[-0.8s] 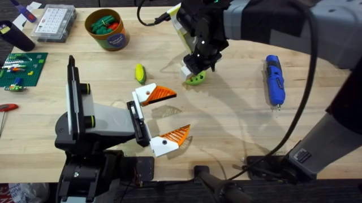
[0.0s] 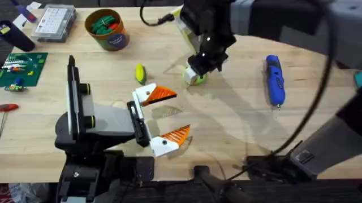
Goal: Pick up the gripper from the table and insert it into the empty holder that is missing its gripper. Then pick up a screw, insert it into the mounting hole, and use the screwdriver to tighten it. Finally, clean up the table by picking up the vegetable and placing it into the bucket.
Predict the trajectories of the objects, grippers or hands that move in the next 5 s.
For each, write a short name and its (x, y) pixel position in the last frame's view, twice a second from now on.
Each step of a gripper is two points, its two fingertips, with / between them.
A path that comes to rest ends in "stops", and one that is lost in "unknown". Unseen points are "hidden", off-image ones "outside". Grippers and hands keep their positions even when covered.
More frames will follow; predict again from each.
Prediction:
robot's right gripper: (194, 80)/(208, 72) (194, 74)/(209, 68) (194, 74)/(209, 67) (195, 76)/(209, 70) (198, 77)/(205, 74) (200, 78)/(205, 76) (202, 77)/(204, 76) (202, 75)/(204, 74) stops

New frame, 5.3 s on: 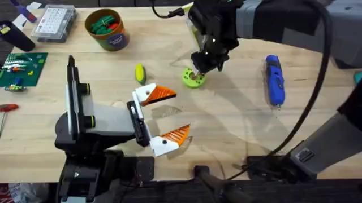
small black screw: (201, 77) (201, 77) (201, 77) (202, 74) (202, 63) (199, 40) (188, 27) (165, 46) (160, 59) (157, 64) hidden
robot's right gripper: (200, 73)/(202, 72) (201, 74)/(202, 73) (202, 74)/(202, 74) (202, 72)/(202, 72) (203, 60)/(203, 60) (195, 34)/(195, 34) (191, 26)/(191, 26) (165, 39)/(165, 39) (160, 58)/(160, 58) (151, 62)/(151, 62) (142, 80)/(142, 80)

